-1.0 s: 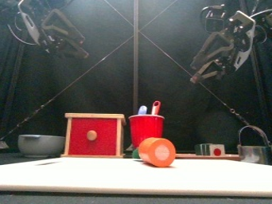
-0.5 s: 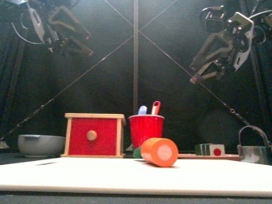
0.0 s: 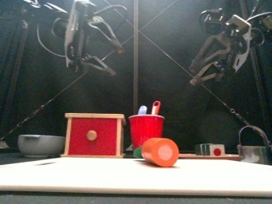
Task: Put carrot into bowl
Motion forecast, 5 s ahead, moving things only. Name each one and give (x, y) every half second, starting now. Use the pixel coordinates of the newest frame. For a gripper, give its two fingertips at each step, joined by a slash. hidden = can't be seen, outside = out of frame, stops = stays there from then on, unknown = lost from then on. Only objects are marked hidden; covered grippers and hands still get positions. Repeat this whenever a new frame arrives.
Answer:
orange toy carrot: (157, 152) (156, 152) (155, 152) (151, 144) (141, 105) (113, 93) (74, 97) (49, 108) (45, 126) (43, 141) (43, 141)
left gripper: (114, 74)/(122, 52) (121, 106)/(140, 88) (128, 137)/(157, 124) (129, 151)/(164, 140) (131, 117)/(157, 107) (109, 103)/(128, 94) (73, 100)/(85, 95) (51, 107)/(59, 103) (46, 126)/(55, 123) (51, 123)/(60, 117) (74, 89)/(74, 75)
right gripper: (192, 83)/(191, 71) (199, 93)/(197, 80) (205, 102)/(203, 90) (208, 106)/(205, 94) (209, 106)/(206, 94) (210, 107)/(207, 94) (213, 107)/(208, 93) (214, 108)/(208, 93) (215, 108)/(209, 94) (214, 106)/(208, 92) (205, 92)/(202, 76)

